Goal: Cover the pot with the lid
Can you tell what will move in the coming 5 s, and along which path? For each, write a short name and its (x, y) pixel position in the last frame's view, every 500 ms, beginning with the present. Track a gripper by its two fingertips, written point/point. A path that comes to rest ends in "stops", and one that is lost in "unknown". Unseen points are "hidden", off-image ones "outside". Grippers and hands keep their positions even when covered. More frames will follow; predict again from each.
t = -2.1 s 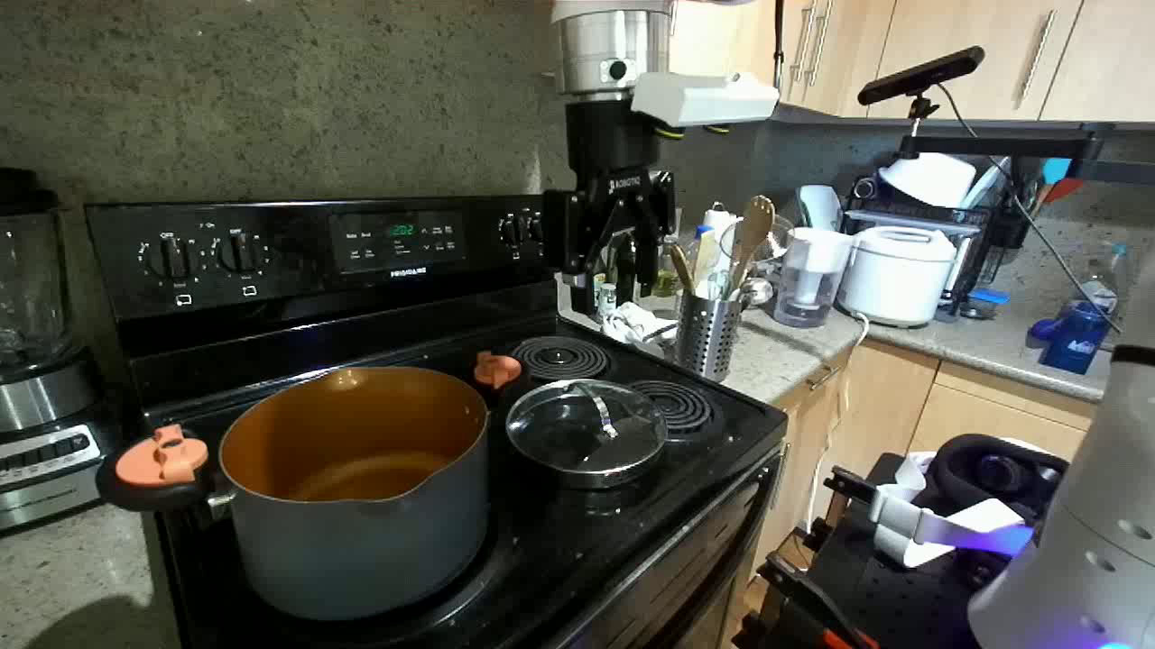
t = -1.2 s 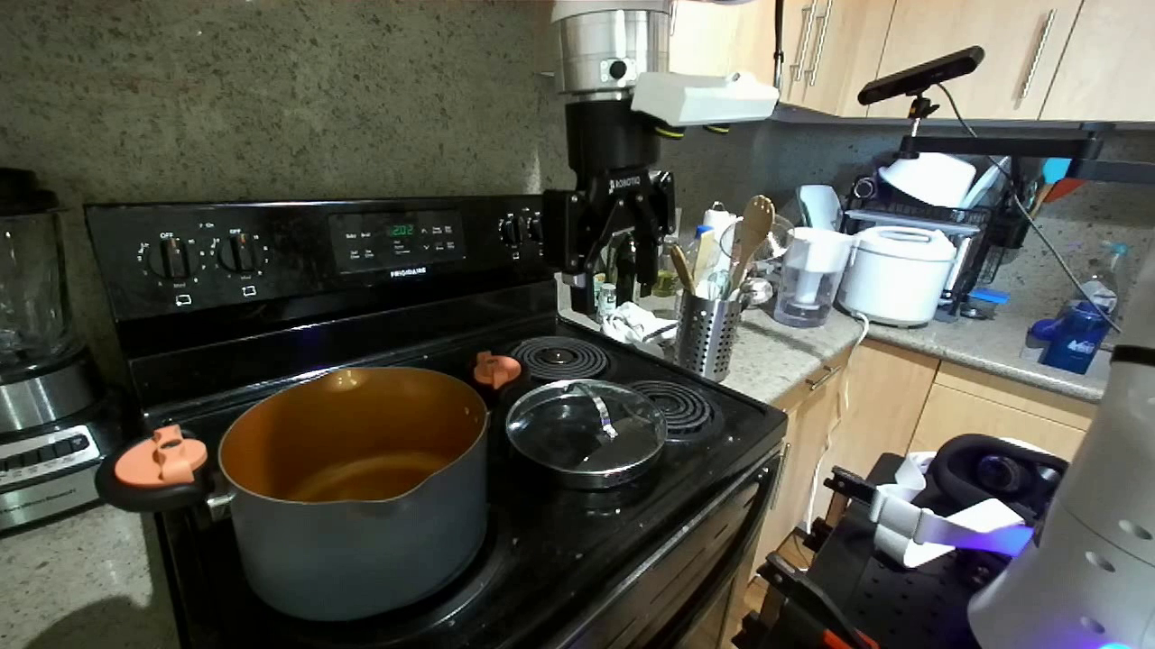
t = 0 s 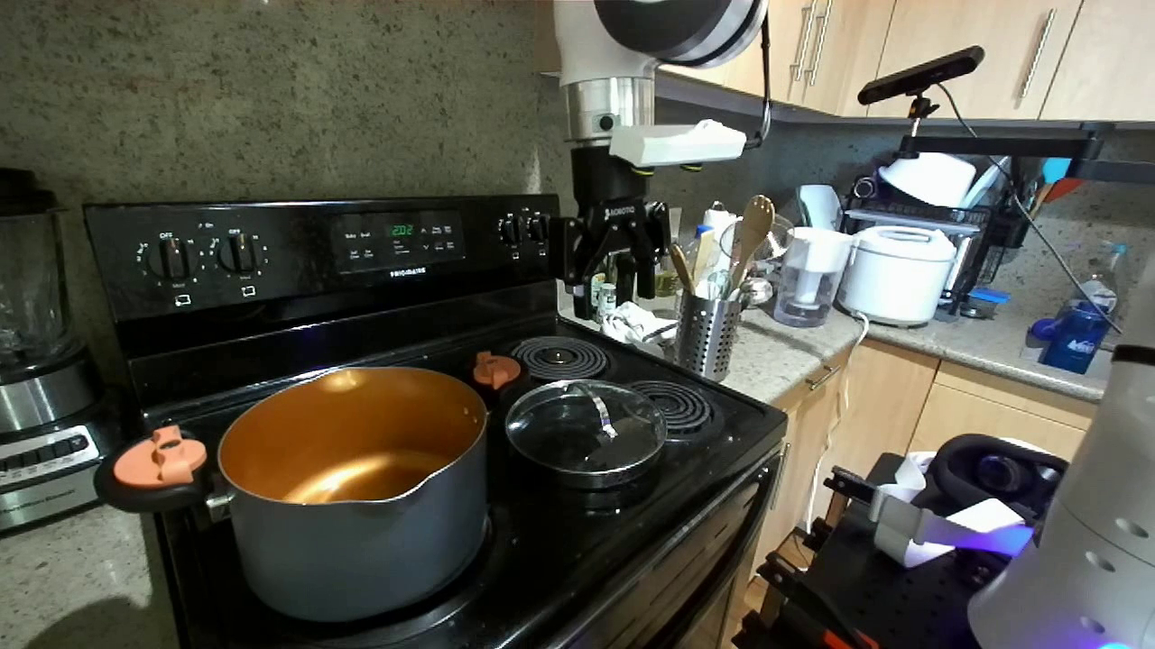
gripper: (642, 297)/(585, 315) (634, 312)/(586, 337) (634, 315)/(586, 340) (629, 336)/(582, 362) (619, 351)/(573, 378) (610, 361)/(569, 389) (597, 362)/(555, 387) (595, 370)/(551, 391) (604, 391)/(557, 411) (595, 399)/(566, 411) (585, 402)/(577, 405)

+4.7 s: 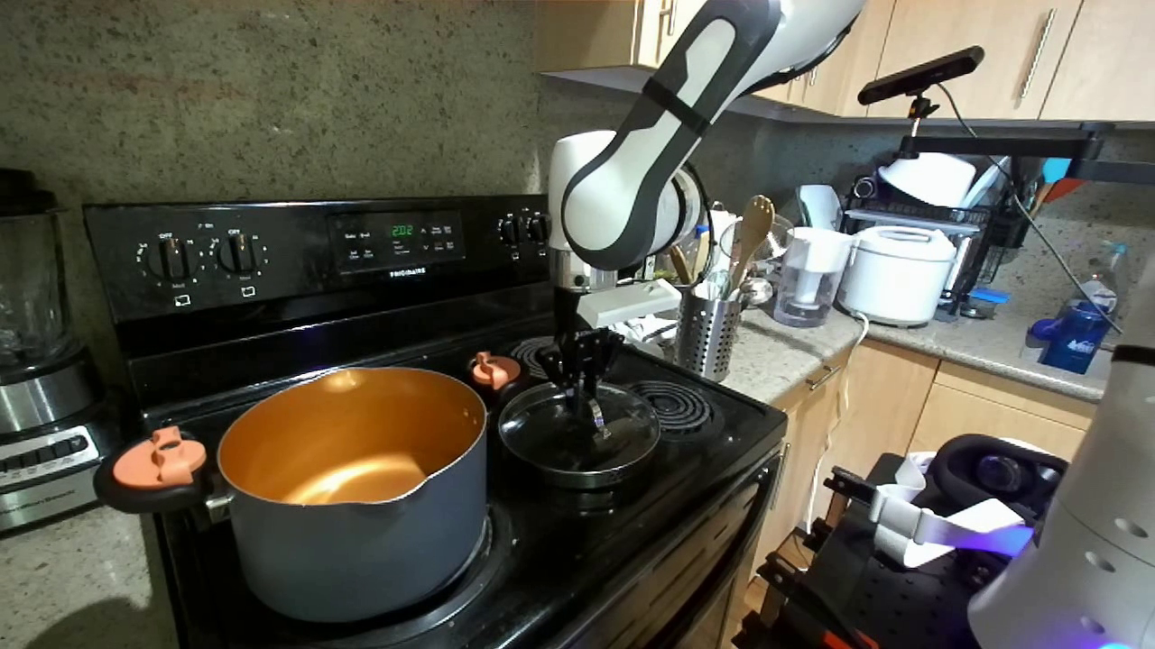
glass lid with metal rim: (579, 431) (582, 430) (594, 412) (611, 386) (624, 359) (612, 339) (579, 337) (561, 332) (559, 335) stops
gripper: (589, 400)/(573, 406) (586, 401)/(578, 404) (592, 390)/(588, 392) (613, 357)/(608, 358) (629, 330)/(625, 332) (616, 300)/(612, 302) (583, 300)/(578, 303) (564, 294)/(560, 296) stops

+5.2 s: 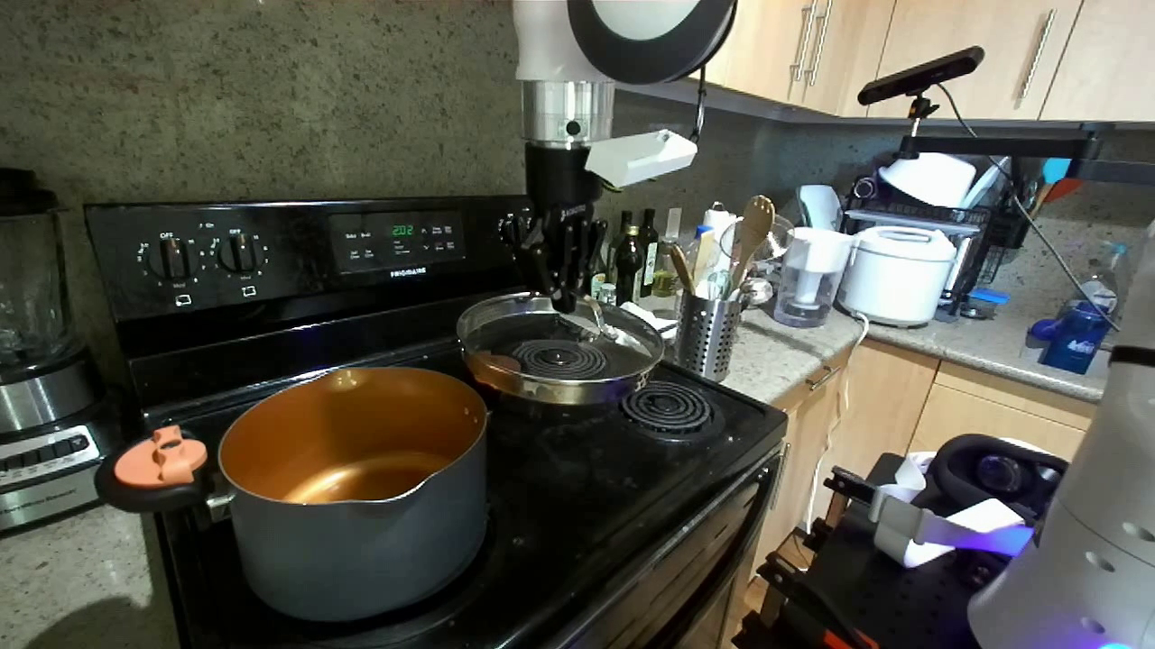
glass lid with metal rim: (561, 348) (546, 329) (487, 325) (424, 322) (371, 332) (360, 332) (379, 320) (376, 339) (373, 359) (368, 373) (363, 384)
gripper: (564, 309)/(559, 311) (552, 292)/(547, 294) (514, 251)/(509, 254) (446, 258)/(440, 261) (393, 282)/(387, 285) (386, 280)/(379, 283) (401, 261)/(395, 264) (403, 269)/(397, 271) (392, 306)/(386, 310) (382, 322)/(375, 326) (380, 328)/(373, 331)

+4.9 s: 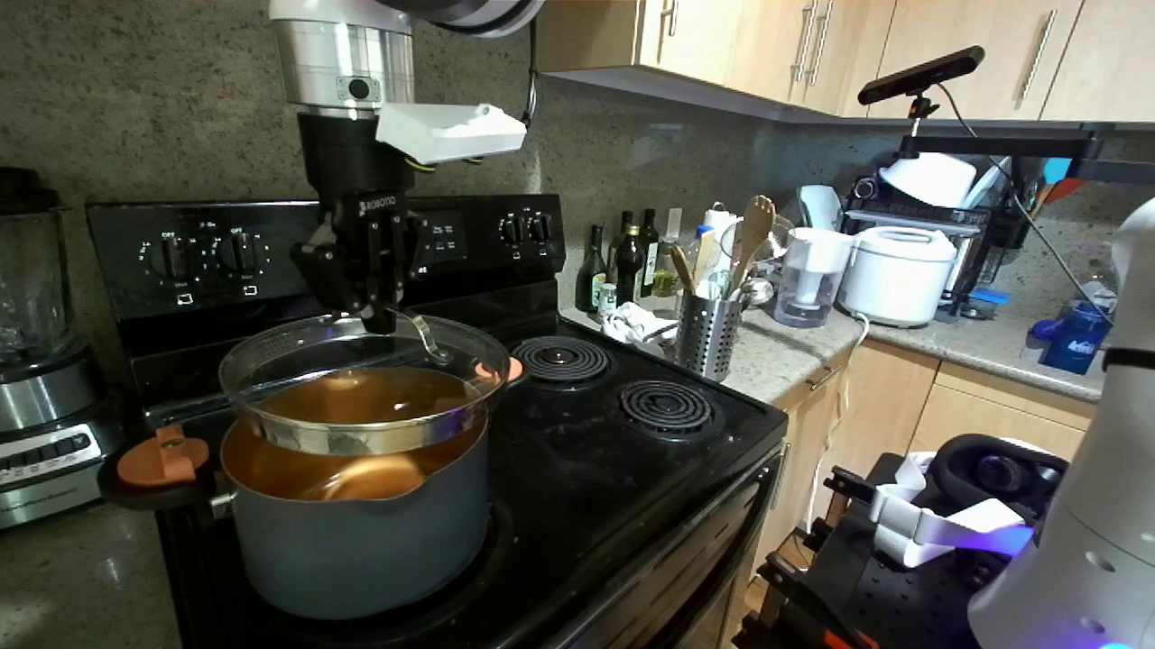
glass lid with metal rim: (365, 382) (360, 390) (359, 396) (354, 407) (349, 416) (347, 416) (346, 416) (346, 417) (346, 418) stops
gripper: (381, 329)/(375, 333) (375, 331)/(368, 335) (377, 348)/(371, 353) (366, 353)/(360, 358) (360, 367)/(355, 372) (358, 365)/(352, 370) (358, 365)/(352, 370) (358, 366)/(352, 371) (358, 367)/(352, 372) (363, 373)/(357, 378) (366, 375)/(360, 380)

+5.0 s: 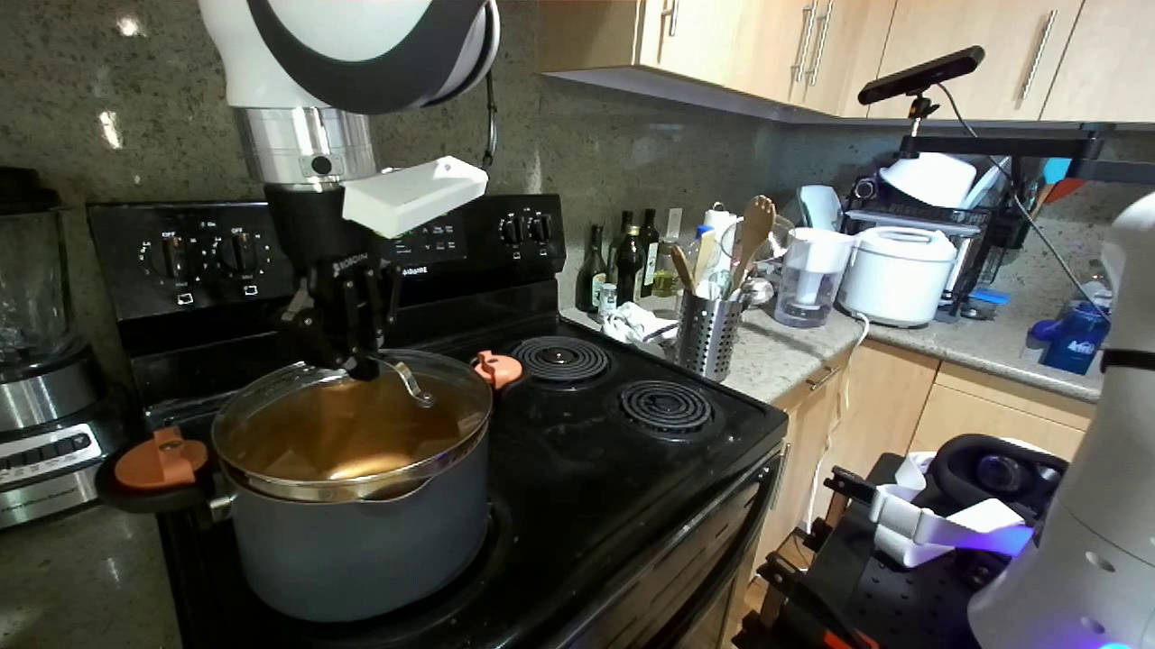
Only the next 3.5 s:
gripper: (366, 375)/(360, 380) (369, 376)/(363, 381) (382, 376)/(372, 384) (405, 352)/(364, 387) (402, 305)/(343, 347) (432, 209)/(360, 232) (533, 215)/(467, 229) (579, 256)/(517, 270)

